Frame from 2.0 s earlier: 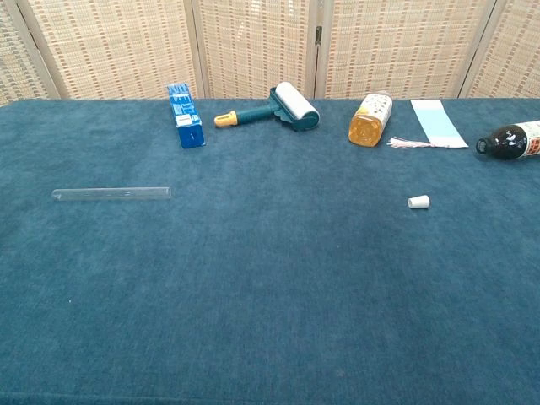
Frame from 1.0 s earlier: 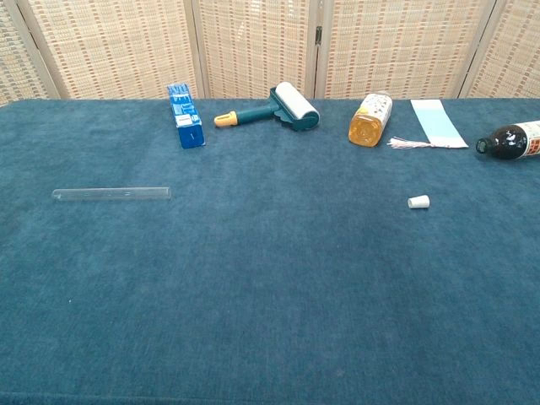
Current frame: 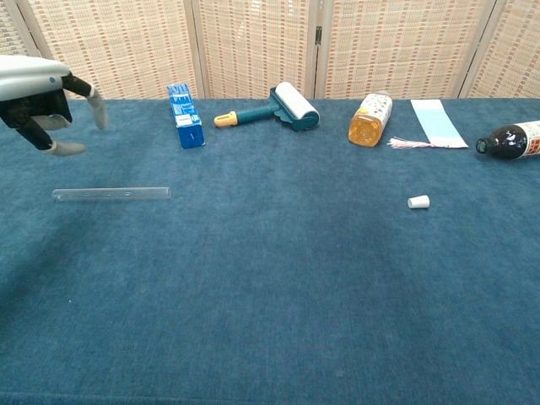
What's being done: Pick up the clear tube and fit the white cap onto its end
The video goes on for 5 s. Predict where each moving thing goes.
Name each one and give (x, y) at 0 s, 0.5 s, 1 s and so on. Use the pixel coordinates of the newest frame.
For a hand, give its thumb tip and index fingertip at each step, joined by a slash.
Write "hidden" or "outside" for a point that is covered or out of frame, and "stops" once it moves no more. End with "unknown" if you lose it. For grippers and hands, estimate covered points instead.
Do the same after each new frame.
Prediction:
clear test tube: (111, 194) (111, 194) (111, 194) (111, 194) (112, 193) (113, 193) (116, 171) (115, 154) (112, 150) (113, 156) (112, 160)
white cap: (418, 202) (418, 202) (418, 202) (418, 202) (418, 202) (418, 202) (418, 202) (418, 202) (417, 203) (412, 203) (399, 205)
left robot hand: (84, 149)/(102, 126) (118, 175)/(133, 157) (119, 192)/(124, 180) (119, 195)/(122, 184) (115, 198)/(119, 186) (116, 198)/(121, 188) (115, 176)/(121, 164) (113, 159)/(120, 146) (110, 156)/(117, 142) (110, 162)/(118, 147) (111, 166)/(118, 152)
right robot hand: outside outside outside outside outside outside outside outside (499, 166)/(462, 183) (457, 182)/(428, 197) (433, 176)/(402, 195)

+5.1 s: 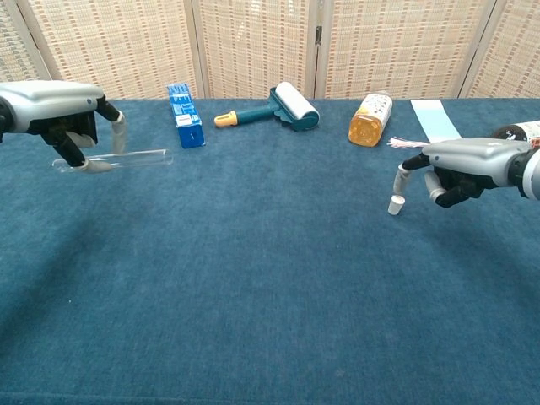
clear test tube: (112, 161) (110, 165) (113, 169) (111, 174) (109, 175) (108, 176) (118, 169) (162, 143) (207, 117) (232, 109) (233, 110)
white cap: (396, 205) (396, 205) (396, 205) (396, 205) (396, 205) (395, 203) (383, 178) (344, 84) (297, 26) (279, 31) (283, 36)
left robot hand: (111, 167)/(118, 153) (107, 171)/(116, 157) (110, 175)/(119, 160) (108, 179)/(117, 165) (106, 181)/(114, 167) (106, 182)/(114, 168) (116, 174)/(123, 161) (159, 148)/(163, 136) (202, 123)/(205, 113) (227, 117)/(230, 106) (229, 116)/(231, 106)
right robot hand: (429, 174)/(397, 194) (450, 161)/(420, 159) (440, 202)/(416, 165) (410, 207)/(397, 186) (398, 206)/(390, 193) (397, 205)/(391, 194) (387, 179)/(381, 167) (350, 83)/(344, 69) (306, 27)/(299, 12) (287, 32)/(281, 16) (290, 38)/(284, 22)

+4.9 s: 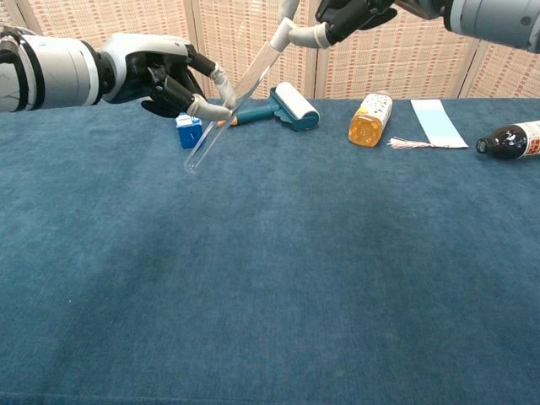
clear test tube: (233, 108) (235, 116) (235, 121) (233, 124) (233, 126) (232, 130) (231, 134) (233, 135) (225, 137) (198, 161) (203, 187)
white cap: (283, 35) (281, 42) (277, 45) (275, 49) (275, 57) (272, 65) (272, 70) (275, 73) (293, 117) (267, 167) (267, 202)
left robot hand: (229, 115)/(230, 105) (230, 122)/(232, 111) (231, 129)/(233, 118) (228, 133)/(232, 122) (228, 133)/(232, 122) (229, 134)/(233, 124) (229, 137)/(233, 125) (231, 138)/(234, 127) (226, 141)/(230, 129) (200, 165)/(206, 153) (206, 192)/(212, 181)
right robot hand: (291, 36)/(284, 20) (287, 43)/(280, 29) (285, 47)/(279, 31) (282, 50)/(276, 35) (282, 57)/(276, 42) (278, 67)/(271, 52) (277, 73)/(271, 59) (280, 77)/(273, 63) (285, 90)/(273, 57) (344, 71)/(329, 28) (415, 73)/(397, 29)

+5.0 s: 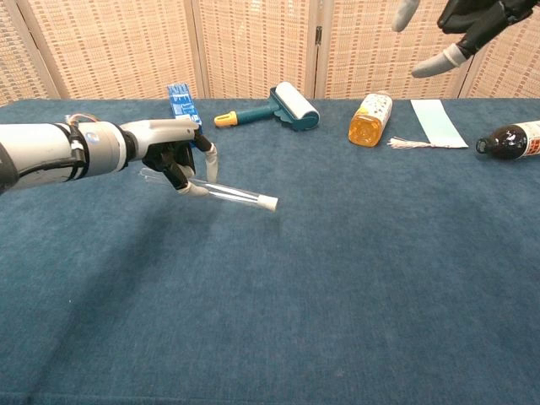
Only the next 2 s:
clear test tube: (203, 187) (214, 202) (216, 198) stops
white cap: (267, 202) (272, 213) (273, 208) stops
left robot hand: (206, 192)/(212, 181) (212, 203)/(224, 193) (159, 156)/(181, 130) outside outside
right robot hand: (415, 73)/(397, 29) (461, 92)/(444, 48) (538, 105)/(536, 63) outside outside

